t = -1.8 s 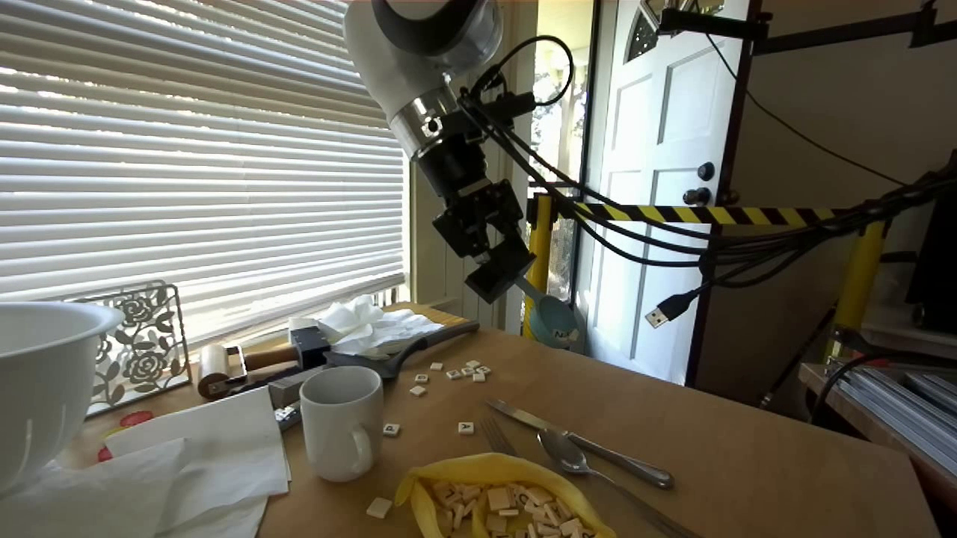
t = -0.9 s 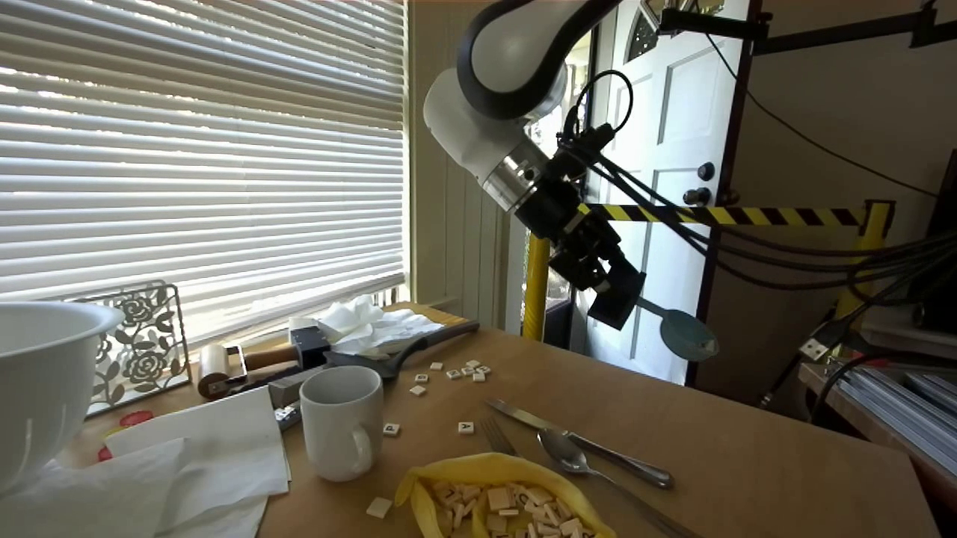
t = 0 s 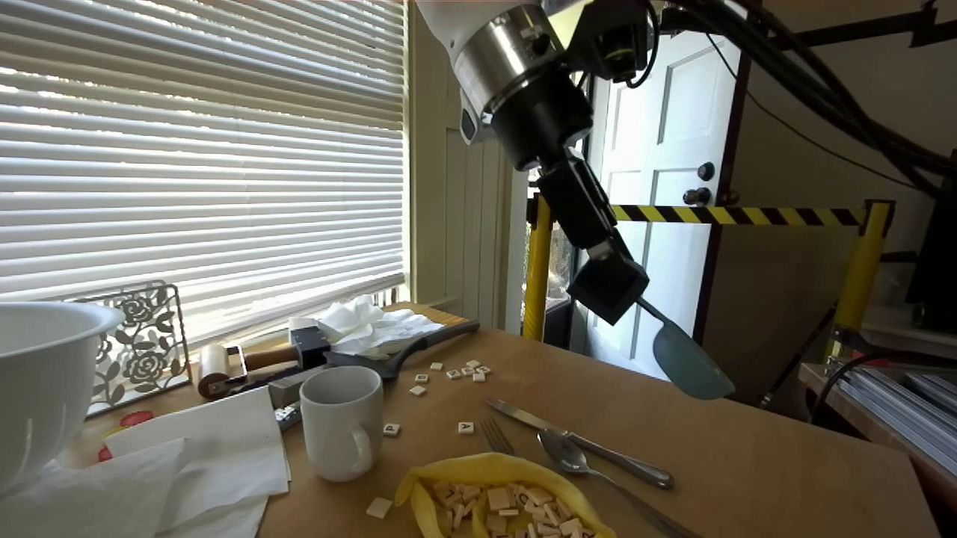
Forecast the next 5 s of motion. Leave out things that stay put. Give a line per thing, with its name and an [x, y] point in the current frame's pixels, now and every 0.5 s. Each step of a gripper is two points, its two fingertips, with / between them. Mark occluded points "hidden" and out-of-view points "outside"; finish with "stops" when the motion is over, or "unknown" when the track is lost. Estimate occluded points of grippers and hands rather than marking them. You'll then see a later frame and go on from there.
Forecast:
teal measuring scoop with black block handle: [650, 324] [610, 317] [517, 342] [422, 304] [364, 282] [333, 283] [309, 293] [320, 299] [318, 315] [313, 302] [308, 291]
scoopful of small letter tiles: hidden hidden [573, 408] [469, 381] [397, 354] [356, 352] [325, 360] [336, 362] [336, 383] [324, 377] [314, 372]
gripper: [624, 267]/[620, 282] [595, 258]/[588, 271] [519, 284]/[500, 297] [437, 251]/[405, 255] [384, 230]/[344, 228] [355, 238]/[313, 236] [340, 252]/[297, 251] [349, 258]/[312, 258] [347, 275]/[317, 272] [340, 265]/[312, 259] [342, 258]/[316, 251]

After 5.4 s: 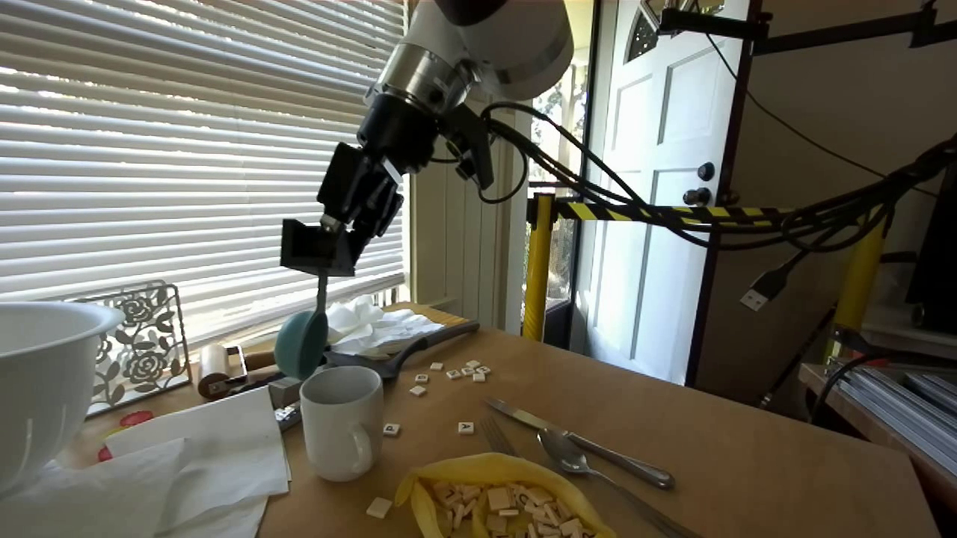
teal measuring scoop with black block handle: [311, 294] [324, 203] [440, 124] [516, 188] [567, 299] [622, 326] [652, 335] [627, 348] [626, 364] [635, 376] [631, 387]
gripper: [345, 264]/[322, 256] [360, 173]/[330, 154] [466, 83]/[438, 68] [527, 147]/[502, 153] [562, 257]/[544, 272] [619, 286]/[610, 298] [626, 302]/[614, 314] [605, 318]/[588, 332] [608, 332]/[590, 347] [619, 345]/[602, 361] [613, 357]/[597, 373]

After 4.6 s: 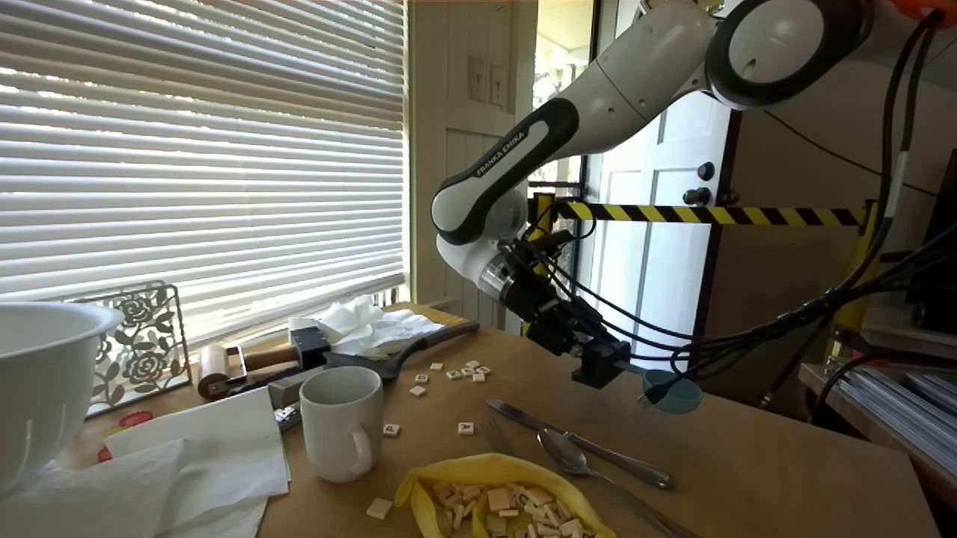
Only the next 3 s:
gripper: [619, 347]/[602, 363] [612, 359]/[597, 375] [610, 356]/[585, 379] [593, 340]/[567, 362] [576, 313]/[562, 324] [578, 325]/[578, 334] [595, 341]/[600, 350]

